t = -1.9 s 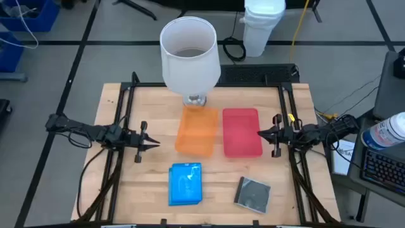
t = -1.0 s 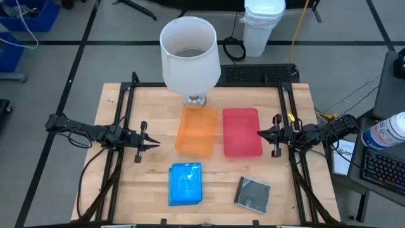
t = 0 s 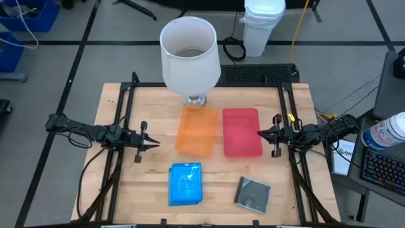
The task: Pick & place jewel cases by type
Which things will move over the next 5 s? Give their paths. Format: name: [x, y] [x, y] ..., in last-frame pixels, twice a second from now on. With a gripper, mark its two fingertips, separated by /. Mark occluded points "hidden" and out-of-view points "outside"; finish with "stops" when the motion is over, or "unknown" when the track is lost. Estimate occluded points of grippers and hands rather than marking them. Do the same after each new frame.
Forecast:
robot's left gripper: [161, 144]/[161, 146] [161, 144]/[161, 146] [161, 144]/[161, 146] [161, 144]/[161, 146] [161, 144]/[161, 146] [161, 144]/[161, 146] [161, 134]/[161, 136] [176, 145]/[176, 147] [210, 180]/[210, 182] [233, 201]/[232, 203] [237, 203]/[235, 208]
robot's right gripper: [255, 135]/[255, 135] [255, 135]/[255, 135] [255, 135]/[255, 135] [255, 135]/[255, 135] [255, 135]/[255, 135] [255, 135]/[255, 135] [256, 134]/[256, 134] [258, 138]/[258, 136] [274, 164]/[273, 162] [275, 179]/[275, 173] [272, 183]/[272, 175]

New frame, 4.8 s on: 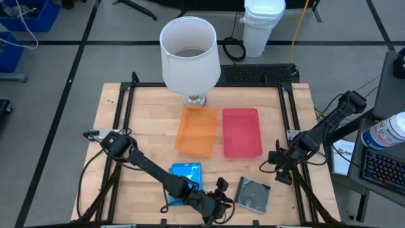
robot's left gripper: [234, 202]/[232, 206] [237, 203]/[235, 208] [240, 209]/[239, 210] [243, 215]/[243, 215] [240, 209]/[240, 210] [238, 207]/[238, 207] [238, 202]/[238, 203] [240, 199]/[240, 200] stops
robot's right gripper: [275, 181]/[276, 172] [270, 182]/[271, 175] [271, 182]/[271, 175] [270, 183]/[269, 176] [270, 184]/[268, 176] [268, 182]/[267, 175] [268, 182]/[267, 175] [271, 184]/[270, 177] [273, 184]/[275, 178] [273, 187]/[276, 182] [273, 187]/[277, 182]

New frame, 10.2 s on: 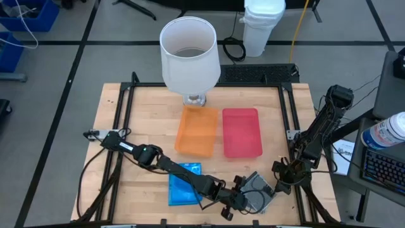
robot's left gripper: [246, 200]/[246, 202] [247, 200]/[246, 201] [251, 199]/[250, 200] [254, 198]/[254, 199] [243, 191]/[242, 193] [241, 181]/[240, 183] [241, 180]/[240, 181] [242, 182]/[242, 183] [245, 190]/[245, 192] [247, 205]/[247, 207] [250, 206]/[249, 207]

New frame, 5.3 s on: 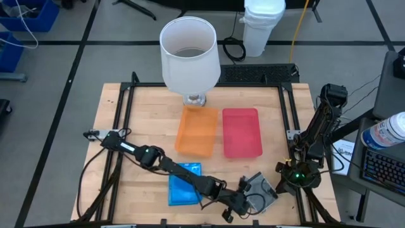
black CD jewel case: [257, 193] [258, 192] [260, 192] [262, 191] [265, 191] [265, 192] [265, 192] [264, 193] [264, 193] [257, 174] [251, 138]
robot's left gripper: [250, 206]/[249, 207] [252, 201]/[251, 202] [253, 200]/[252, 201] [255, 198]/[254, 199] [256, 196]/[255, 198] [258, 198]/[257, 200] [259, 202]/[258, 204] [255, 209]/[254, 211] [244, 208]/[244, 210] [233, 215]/[232, 216] [229, 213]/[228, 214]
robot's right gripper: [278, 194]/[279, 191] [278, 194]/[278, 191] [278, 193]/[278, 191] [278, 196]/[279, 192] [279, 197]/[279, 194] [279, 197]/[279, 195] [280, 198]/[280, 197] [281, 200]/[281, 199] [278, 197]/[278, 196] [269, 180]/[268, 179] [260, 133]/[260, 132]

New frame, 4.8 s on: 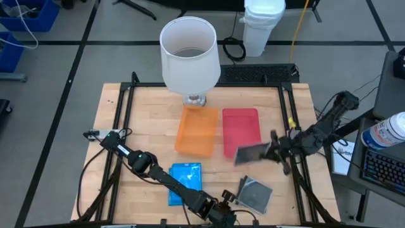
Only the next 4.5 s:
black CD jewel case: [251, 154] [251, 115] [245, 127] [242, 135] [245, 140] [244, 138] [241, 138] stops
robot's left gripper: [232, 214]/[231, 216] [228, 211]/[227, 213] [227, 204]/[227, 205] [226, 203]/[225, 205] [226, 201]/[226, 203] [227, 198]/[227, 200] [227, 198]/[227, 200] [227, 199]/[226, 200] [227, 190]/[227, 192] [204, 189]/[204, 190]
robot's right gripper: [259, 154]/[259, 153] [262, 118]/[262, 117] [259, 127]/[259, 126] [257, 130]/[256, 129] [256, 132]/[256, 131] [253, 131]/[252, 128] [254, 128]/[252, 123] [263, 124]/[262, 118] [265, 140]/[265, 139] [250, 178]/[250, 177]

